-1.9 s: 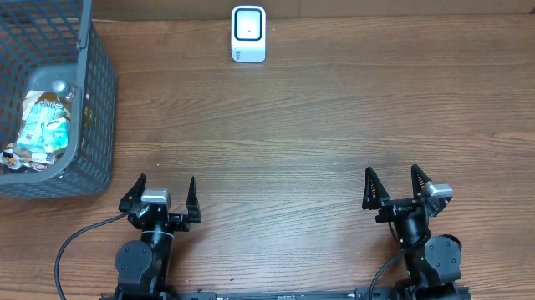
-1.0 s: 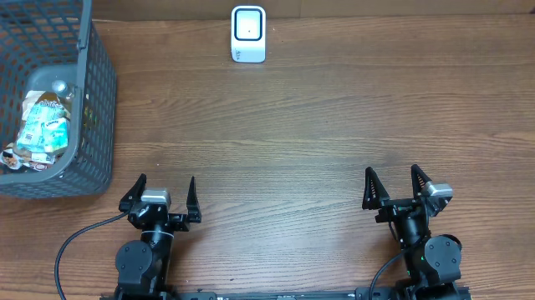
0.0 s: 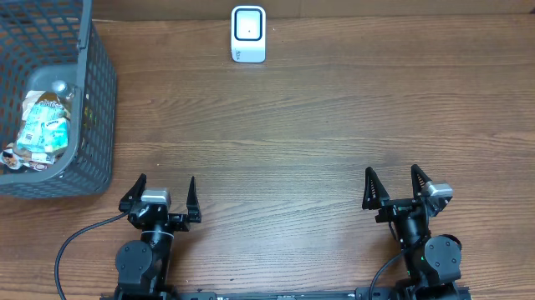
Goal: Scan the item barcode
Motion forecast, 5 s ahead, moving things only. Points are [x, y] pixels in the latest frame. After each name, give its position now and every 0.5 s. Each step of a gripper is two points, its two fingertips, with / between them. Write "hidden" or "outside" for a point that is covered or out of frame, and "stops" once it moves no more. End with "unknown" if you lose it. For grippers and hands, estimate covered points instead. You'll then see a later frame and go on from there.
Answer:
robot's left gripper: [145, 176]/[191, 178] [145, 176]/[191, 178] [145, 176]/[191, 178] [145, 176]/[190, 178] [157, 167]/[203, 178] [106, 211]/[183, 245] [75, 161]/[161, 196] [129, 63]/[190, 85] [54, 23]/[122, 24] outside/[48, 48] [30, 91]/[72, 79]

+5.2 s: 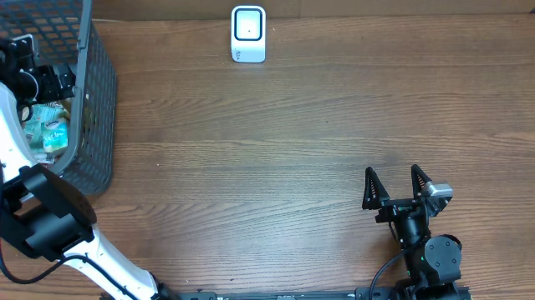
yellow bottle with silver cap: [74, 103] [74, 103] [49, 71] [21, 27] [92, 43] [203, 80] [270, 102] [324, 102] [334, 112] [333, 117] [333, 117]
robot's left gripper: [41, 94]/[80, 83] [66, 97]/[87, 92] [50, 78]/[65, 74] outside [65, 34]/[83, 27] [187, 63]/[205, 61] [263, 83]/[278, 83] [314, 86]/[329, 85] [325, 99]/[338, 99] [322, 104]/[340, 104] [315, 105]/[350, 110]

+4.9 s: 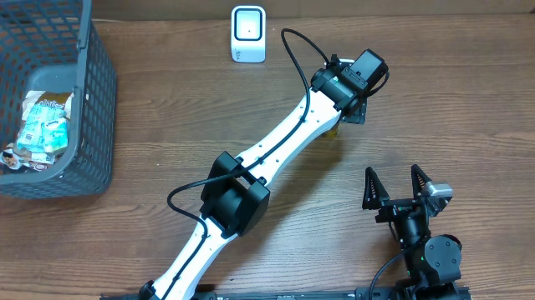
robot's left gripper: [315, 106]/[350, 109] [312, 72]/[358, 81] [213, 69]/[268, 74] [142, 75]/[199, 70] [81, 81]/[137, 64] [15, 104]/[68, 72] outside/[19, 94] [4, 148]/[43, 113] [29, 141]/[71, 117] [51, 152]/[89, 132] [63, 155]/[92, 140]

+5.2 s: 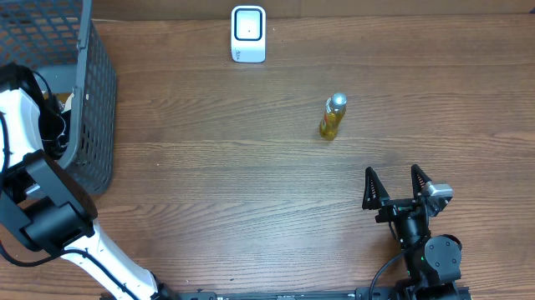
teal Kleenex tissue pack: hidden [52, 105] [45, 47] [123, 31] [230, 49] [274, 90] [273, 119] [272, 148] [286, 155] hidden hidden
robot's left gripper: [67, 155]/[90, 143] [33, 122]/[57, 106] [31, 64]/[51, 44] [109, 38]/[133, 25] [220, 52]/[247, 52] [249, 104]/[279, 105] [254, 139]/[281, 136] [260, 154]/[283, 146] [273, 164]/[296, 157] [284, 166]/[307, 161] [285, 164]/[309, 160]

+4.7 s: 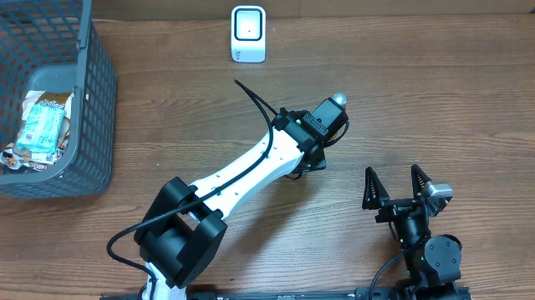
robot's left gripper: [285, 164]/[309, 159] [285, 164]/[309, 160] [284, 163]/[308, 159] [286, 158]/[310, 155] [287, 156]/[311, 154] [287, 159]/[311, 156] [287, 160]/[310, 159] [285, 161]/[311, 159] [279, 159]/[318, 161] [266, 114]/[308, 116] [241, 104]/[282, 103]

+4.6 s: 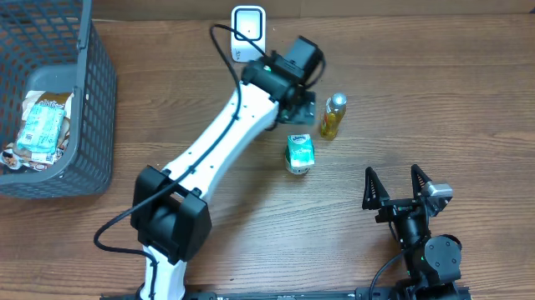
robot's left gripper: [257, 110]/[299, 112] [241, 104]/[282, 103] stops

